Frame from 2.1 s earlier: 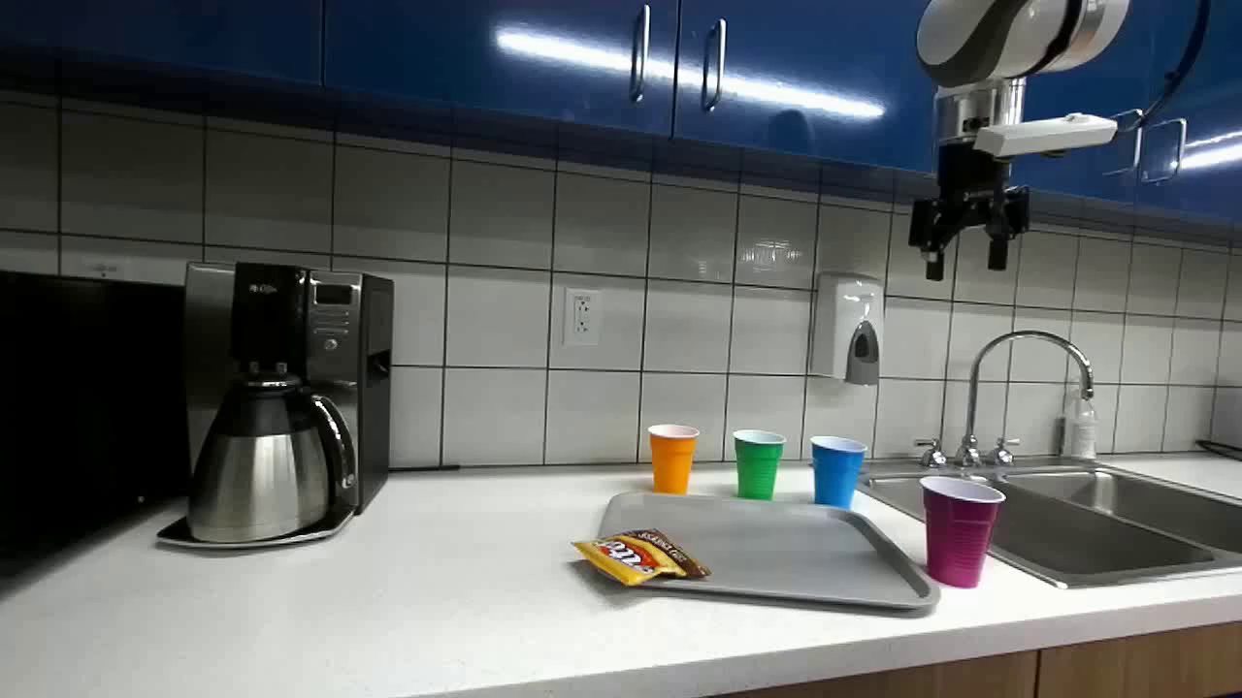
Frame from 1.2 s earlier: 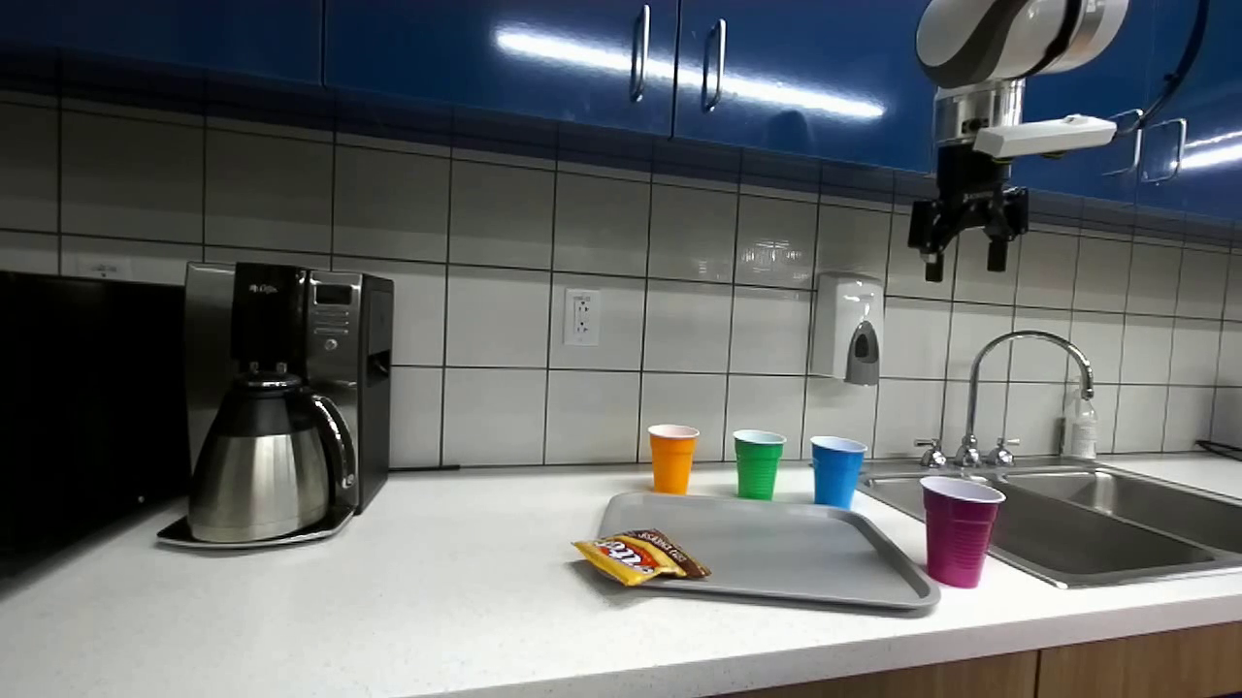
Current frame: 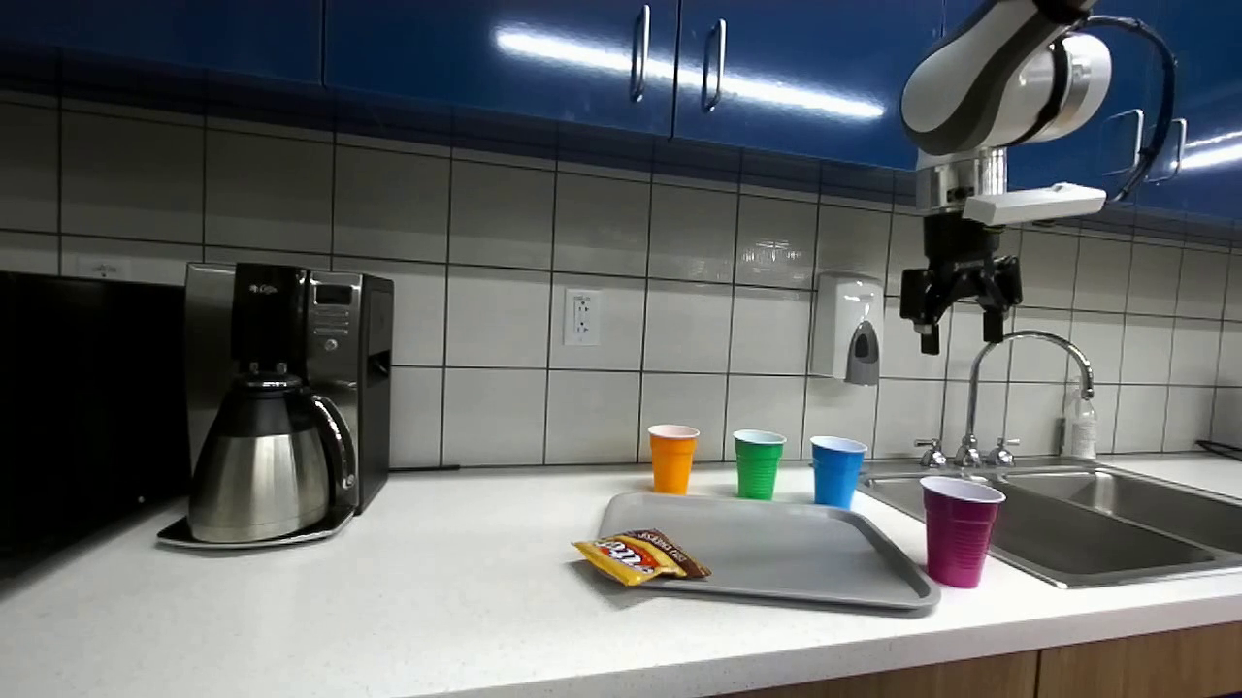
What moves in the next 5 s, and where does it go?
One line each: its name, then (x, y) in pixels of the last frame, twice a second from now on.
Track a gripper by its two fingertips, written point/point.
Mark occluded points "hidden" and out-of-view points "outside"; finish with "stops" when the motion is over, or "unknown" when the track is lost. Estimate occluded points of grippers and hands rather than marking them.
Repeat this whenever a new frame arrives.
purple plastic cup: (961, 531) (961, 531) (961, 531) (961, 531) (961, 531) (961, 531) (961, 531) (961, 532) (964, 531) (973, 513) (970, 492)
gripper: (989, 341)/(935, 353) (990, 381)/(935, 393) (977, 412)/(923, 424) (963, 443)/(909, 453) (957, 473)/(901, 483) (955, 491)/(898, 501) (956, 494)/(899, 504) (957, 505)/(909, 513) (940, 512)/(926, 515) (945, 499)/(943, 500) (940, 476)/(939, 477)

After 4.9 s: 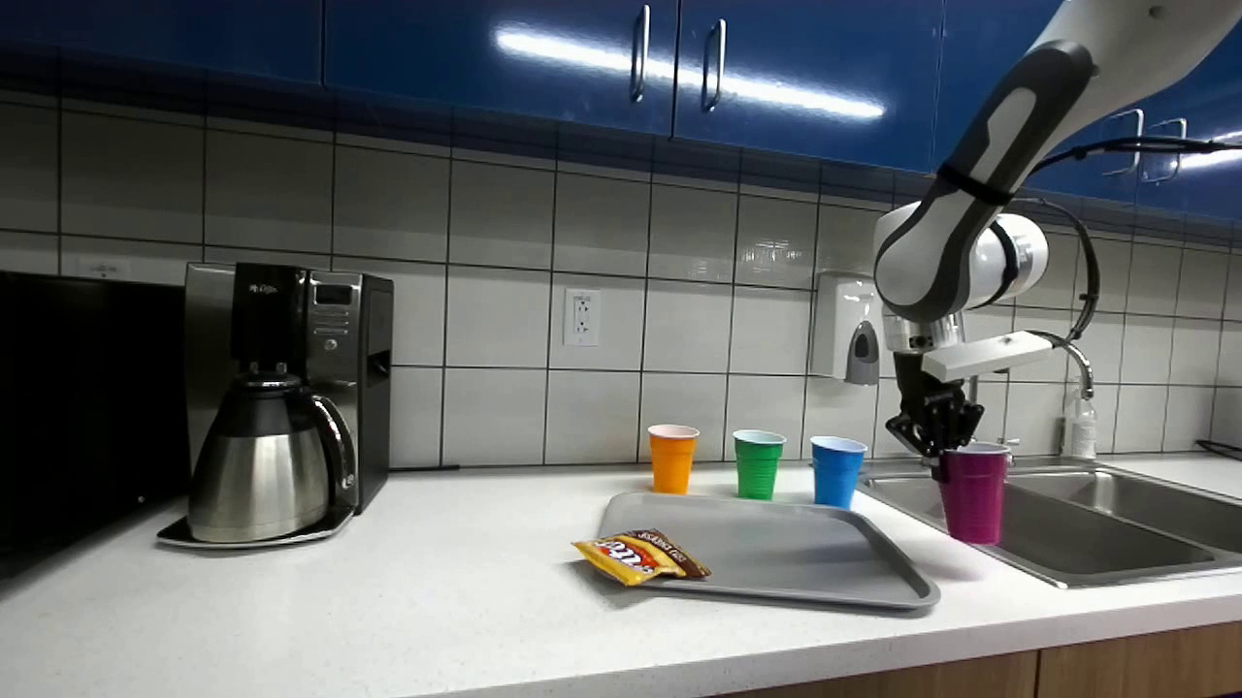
purple plastic cup: (974, 493) (941, 490) (906, 494) (875, 499) (867, 506) (881, 516) (887, 527) stops
gripper: (944, 479)/(942, 480) (910, 472)/(909, 472) (880, 481)/(878, 482) (848, 485)/(847, 486) (843, 493)/(842, 494) (857, 504)/(855, 505) (863, 514)/(862, 515) (863, 519)/(862, 520) (874, 513)/(853, 526) (885, 494)/(842, 518) (883, 473)/(836, 492)

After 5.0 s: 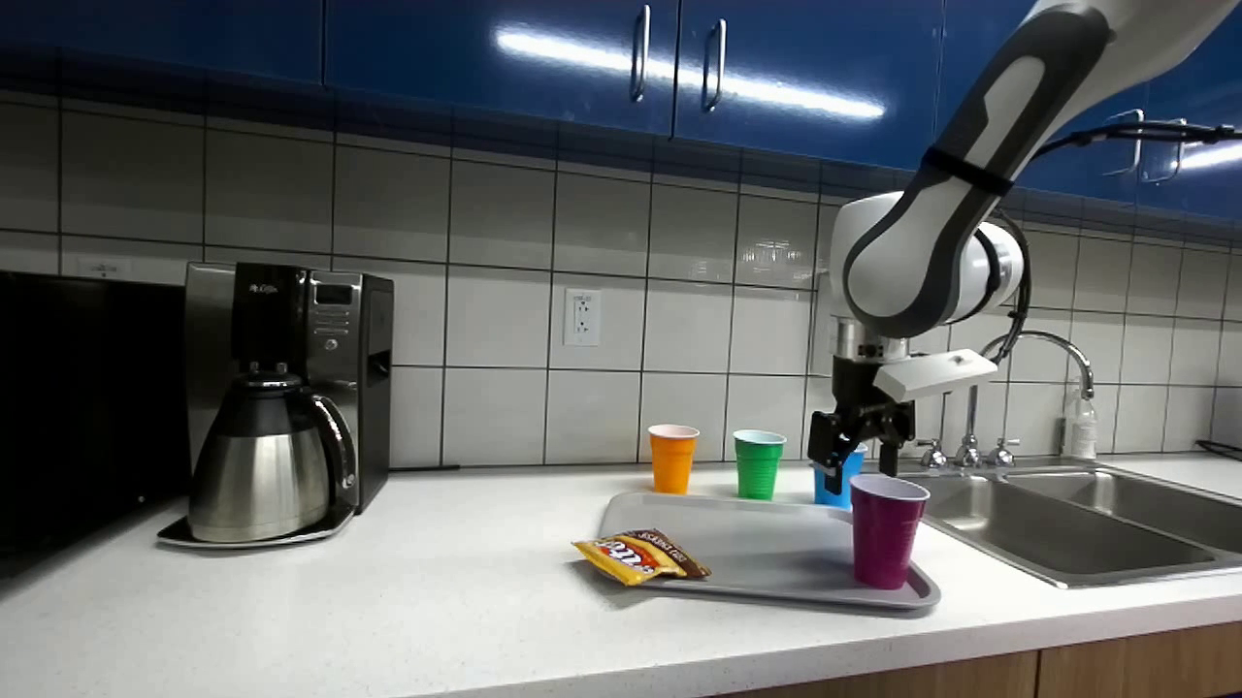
gripper: (883, 473)/(836, 492) (876, 437)/(828, 452) (880, 406)/(832, 418) (895, 405)/(846, 416) (910, 409)/(860, 419) (917, 422)/(865, 430) (919, 432)/(866, 438) (909, 437)/(857, 442) (905, 446)/(853, 451) (891, 460)/(865, 462) (876, 457)/(872, 457)

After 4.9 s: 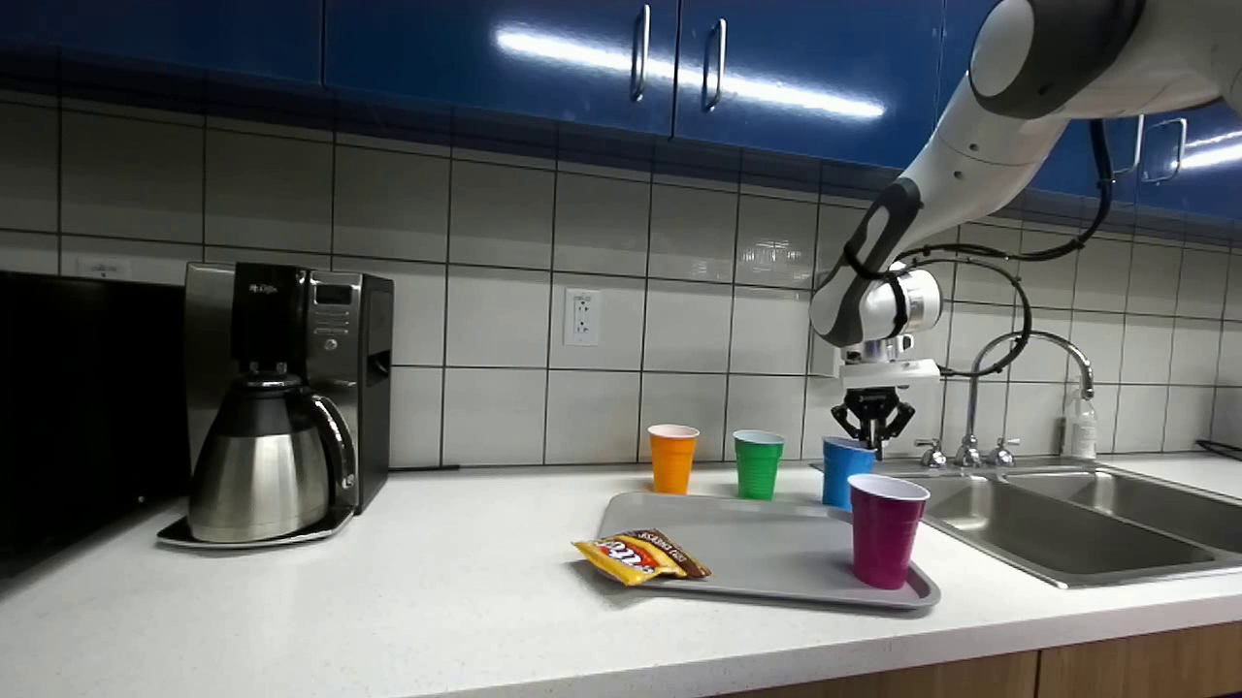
blue plastic cup: (846, 473) (843, 464) (839, 455) (835, 448) (828, 451) (827, 462) (829, 473) (829, 480) (829, 486) stops
gripper: (879, 459)/(873, 459) (872, 451)/(870, 451) (872, 442)/(869, 442) (860, 424)/(857, 424) (850, 422)/(848, 422) (853, 438)/(851, 438) (857, 449)/(854, 449) (855, 456)/(853, 456) (855, 461)/(852, 461) (855, 467)/(852, 467) (866, 470)/(842, 470)

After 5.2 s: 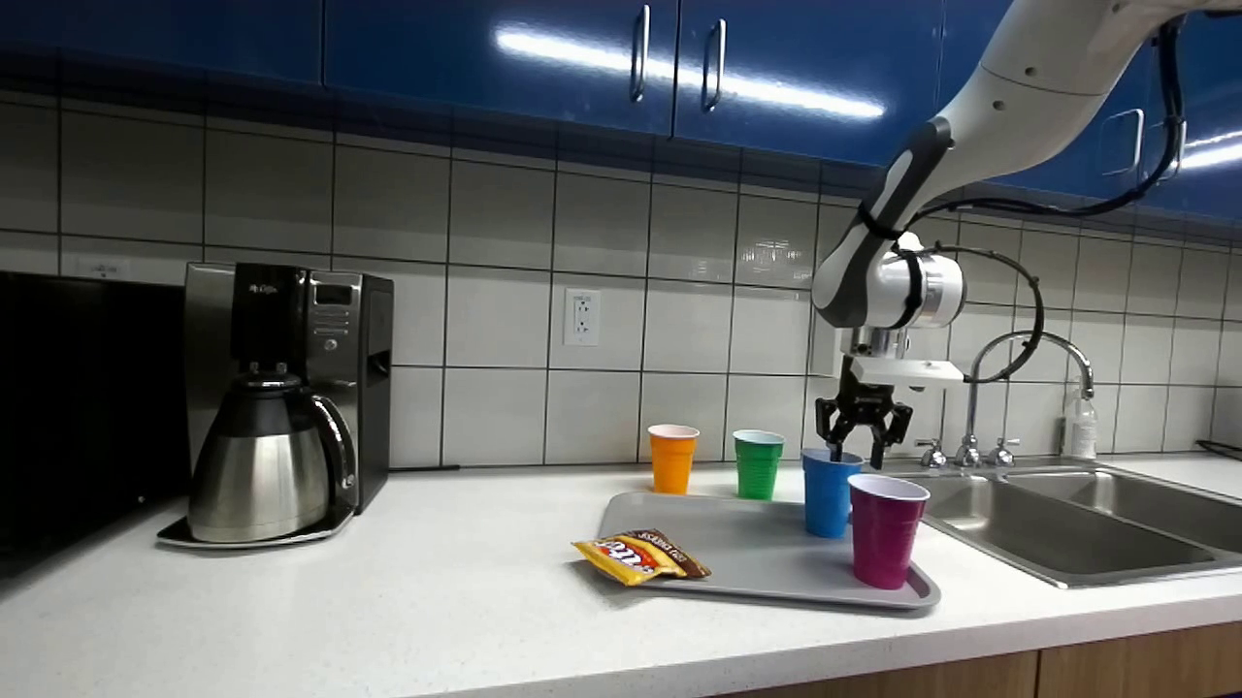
gripper: (874, 467)/(838, 467) (888, 439)/(836, 437) (885, 423)/(834, 422) (875, 412)/(824, 410) (863, 414)/(811, 412) (847, 419)/(796, 417) (826, 419)/(775, 417) (810, 419)/(760, 419) (807, 418)/(758, 419) stops

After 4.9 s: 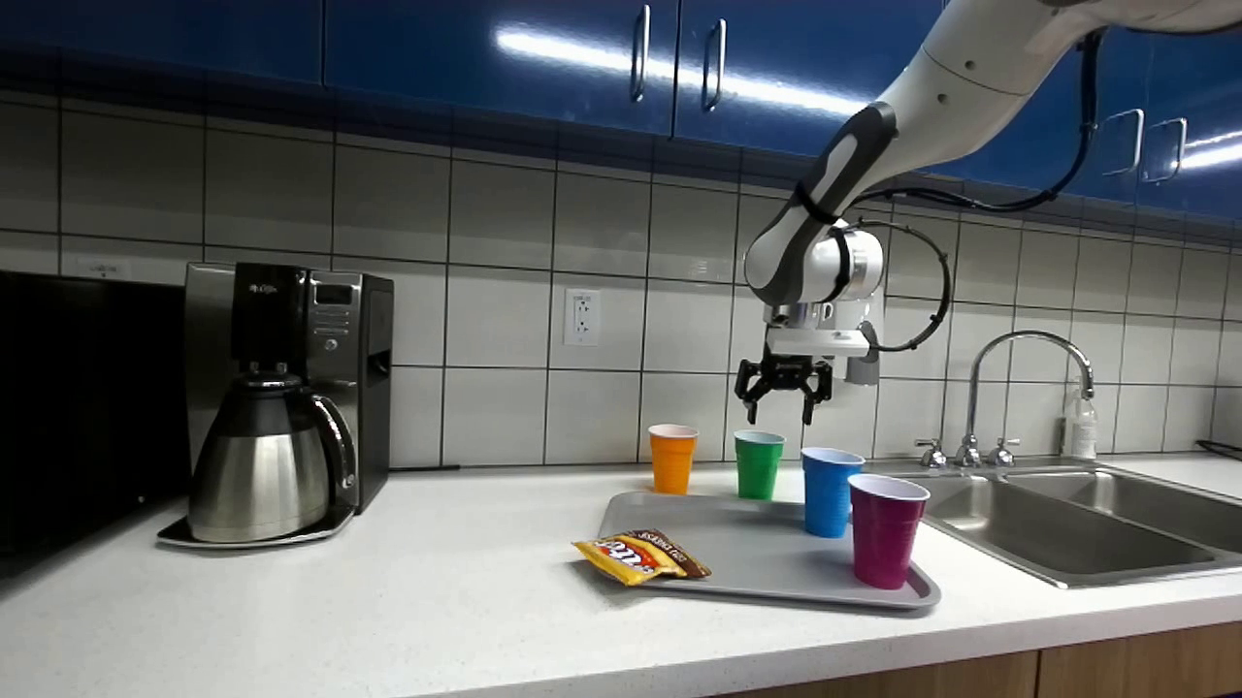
gripper: (804, 422)/(754, 423) (797, 428)/(747, 428) (788, 428)/(739, 429) (775, 428)/(727, 428) (766, 430)/(718, 430) (766, 439)/(718, 438) (764, 445)/(718, 444) (750, 451)/(730, 451) (736, 446)/(734, 446) (732, 434)/(730, 434) (740, 429)/(738, 429)

